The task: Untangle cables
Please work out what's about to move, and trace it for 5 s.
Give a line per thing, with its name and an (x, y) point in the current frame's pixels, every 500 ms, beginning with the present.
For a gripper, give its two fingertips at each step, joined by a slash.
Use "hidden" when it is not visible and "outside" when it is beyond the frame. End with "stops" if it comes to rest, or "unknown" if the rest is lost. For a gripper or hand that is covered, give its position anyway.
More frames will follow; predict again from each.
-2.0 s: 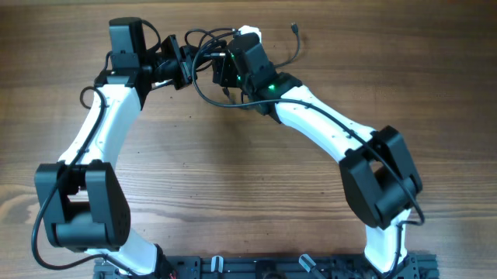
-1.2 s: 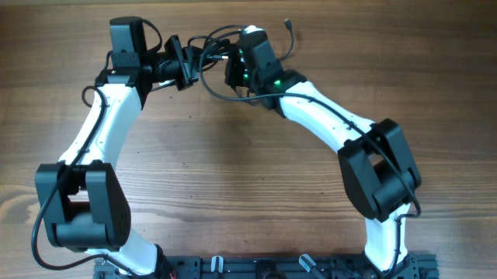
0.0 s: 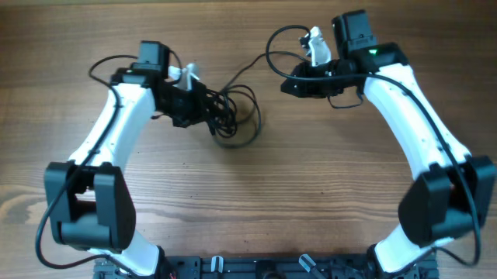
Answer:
long black cable: (241, 101) (234, 114) (244, 115) (244, 115) (252, 116) (260, 114) (264, 112) (265, 112) (266, 111) (256, 92) (242, 68)
coiled black cable: (227, 115) (219, 132) (233, 132) (233, 130) (245, 136) (253, 131) (258, 128) (260, 127) (262, 126) (249, 102) (233, 74)
wavy black cable: (237, 122) (226, 137) (239, 136) (239, 136) (251, 139) (259, 134) (264, 131) (265, 131) (265, 132) (258, 118) (248, 101)
robot's left gripper: (222, 114)/(222, 114) (195, 118)/(230, 112) (221, 113)/(238, 111) (210, 120)/(217, 117) (222, 139)/(226, 136) (235, 145)/(237, 143) (224, 94)/(224, 94) (226, 116)/(232, 113) (247, 108)/(247, 108) (229, 19)/(229, 19) (217, 28)/(217, 28)
robot's right gripper: (285, 87)/(292, 88) (298, 80)/(318, 79) (298, 80)/(318, 79) (298, 80)/(318, 79) (299, 82)/(318, 80) (299, 82)/(319, 80) (299, 81)/(319, 80) (299, 82)/(319, 80) (299, 83)/(319, 81) (282, 77)/(297, 75) (261, 86)/(276, 82)

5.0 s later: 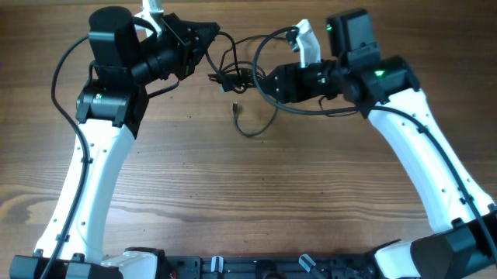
long black cable: (242, 68) (240, 100) (239, 107) (241, 107) (243, 107) (245, 107) (246, 107) (247, 107) (237, 98) (226, 88) (216, 79)
coiled black cable: (233, 74) (236, 117) (235, 126) (237, 126) (240, 126) (242, 126) (244, 126) (245, 126) (236, 113) (228, 100) (219, 87)
wavy black cable: (248, 101) (248, 120) (246, 124) (248, 124) (250, 124) (252, 124) (253, 125) (254, 126) (246, 119) (237, 113) (229, 107)
robot's left gripper: (217, 28)/(217, 28) (211, 95)/(213, 92) (198, 125)/(223, 111) (228, 123)/(246, 122) (180, 121)/(198, 106) (214, 142)/(224, 130) (227, 139)/(228, 137) (228, 140)/(228, 140) (203, 92)/(203, 92) (222, 106)/(222, 106) (222, 110)/(222, 109)
robot's right gripper: (261, 86)/(276, 82) (282, 86)/(302, 88) (282, 87)/(303, 90) (282, 86)/(303, 88) (281, 87)/(303, 88) (281, 87)/(304, 87) (281, 87)/(304, 87) (281, 87)/(304, 87) (255, 85)/(272, 83) (234, 94)/(250, 92) (231, 97)/(233, 97)

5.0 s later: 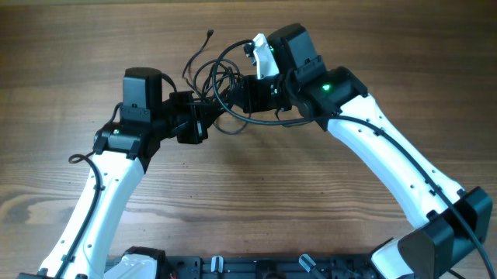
long black cable: (216, 79) (222, 88) (227, 95) (239, 109) (252, 112) (264, 115) (272, 117) (272, 117) (272, 115) (265, 116) (253, 114)
coiled black cable: (219, 87) (228, 97) (235, 105) (239, 118) (247, 117) (255, 117) (260, 117) (261, 119) (263, 120) (258, 120) (246, 117)
wavy black cable: (229, 107) (238, 116) (245, 122) (256, 135) (249, 131) (241, 126) (237, 123) (236, 123) (233, 124) (232, 126) (222, 123)
robot's left gripper: (222, 110)/(222, 109) (220, 110)/(219, 93) (221, 108)/(230, 94) (245, 117)/(252, 110) (239, 121)/(244, 117) (193, 117)/(197, 111) (215, 114)/(224, 106) (257, 130)/(264, 124) (258, 131)/(259, 130) (218, 97)/(218, 97) (260, 122)/(280, 114)
robot's right gripper: (231, 97)/(233, 97) (259, 103)/(259, 103) (250, 102)/(250, 102) (244, 68)/(244, 68) (351, 56)/(351, 56) (240, 96)/(243, 95) (288, 58)/(315, 64) (309, 66)/(339, 73) (310, 68)/(339, 75) (296, 75)/(326, 78) (298, 68)/(328, 73)

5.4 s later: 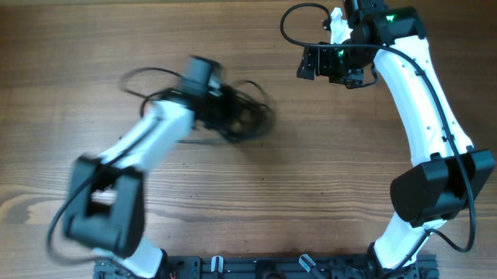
long black cable: (242, 112) (218, 96) (228, 96) (259, 96) (290, 97) (313, 98) (305, 106) (297, 113) (311, 112) (291, 116) (293, 120)
coiled black cable: (235, 115) (212, 101) (224, 101) (223, 108) (223, 115) (224, 122) (229, 129) (235, 136) stops
wavy black cable: (214, 120) (210, 106) (231, 103) (238, 118) (244, 134) (250, 147) (257, 151) (264, 155) stops
robot's left gripper: (243, 110)/(243, 110) (221, 68)/(221, 68) (219, 54)/(219, 53) (183, 21)/(183, 20) (133, 118)/(133, 118) (179, 112)/(179, 111) (194, 132)/(194, 132) (195, 130)/(195, 129) (195, 128)/(195, 128) (196, 122)/(196, 122) (196, 121)/(197, 121)
robot's right gripper: (298, 74)/(329, 79) (250, 73)/(272, 72) (247, 87)/(263, 85) (262, 94)/(262, 94) (403, 41)/(404, 41) (371, 51)/(371, 52) (342, 89)/(353, 92) (333, 84)/(364, 89) (304, 96)/(329, 92) (304, 140)/(322, 134) (305, 149)/(315, 149)

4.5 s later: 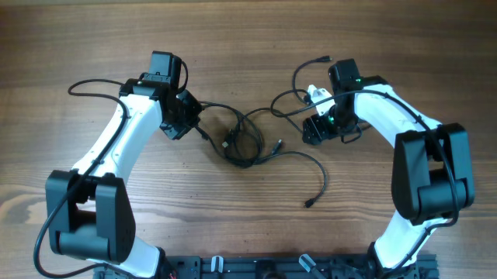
long black cable: (291, 116) (293, 120) (295, 124) (305, 61) (341, 33) (405, 46) (470, 59) (460, 81) (454, 85) stops
coiled black cable: (235, 134) (235, 134) (235, 133) (241, 99) (244, 87) (242, 98) (241, 110) (241, 112) (251, 94) (246, 102) (236, 117)
wavy black cable: (264, 153) (262, 155) (261, 157) (265, 134) (268, 125) (268, 131) (268, 137) (268, 138) (277, 131) (268, 137) (253, 147)
robot's left gripper: (196, 122)/(196, 122) (196, 121)/(197, 121) (197, 120)/(197, 120) (197, 116)/(197, 116) (198, 119)/(198, 119) (200, 119)/(200, 119) (199, 119)/(199, 118) (199, 119)/(199, 119) (219, 98)/(219, 98) (215, 65)/(216, 64) (215, 81)/(221, 55)
robot's right gripper: (304, 140)/(322, 134) (305, 149)/(315, 149) (301, 160)/(309, 158) outside outside outside outside outside (345, 24)/(372, 35) (265, 56)/(284, 47) (245, 63)/(267, 54)

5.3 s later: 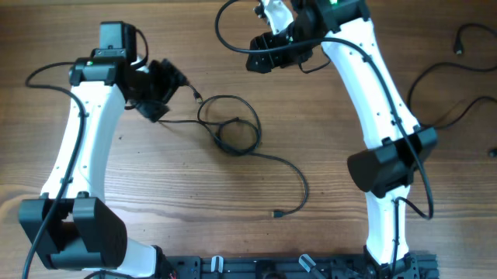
coiled black cable: (231, 126) (230, 126) (229, 126) (240, 100) (251, 57) (273, 45) (353, 39) (445, 72) (478, 96) (469, 109) (461, 119)
wavy black cable: (245, 153) (245, 153) (245, 153) (264, 145) (294, 136) (286, 144) (268, 156) (264, 159) stops
robot's left gripper: (172, 106)/(190, 82) (154, 120)/(173, 95) (155, 118)/(174, 92) (163, 117)/(187, 89) (211, 94)/(237, 85) (212, 96)/(237, 87) (202, 98)/(228, 86) (215, 93)/(242, 82) (212, 92)/(240, 80) (137, 82)/(156, 48) (131, 88)/(151, 51)
robot's right gripper: (248, 67)/(271, 62) (253, 124)/(276, 118) (252, 136)/(257, 135) (253, 88)/(253, 88) (268, 65)/(269, 65) (262, 78)/(263, 78) (329, 28)/(329, 28) outside (439, 18)/(464, 45) (264, 86)/(294, 77) (241, 137)/(248, 116)

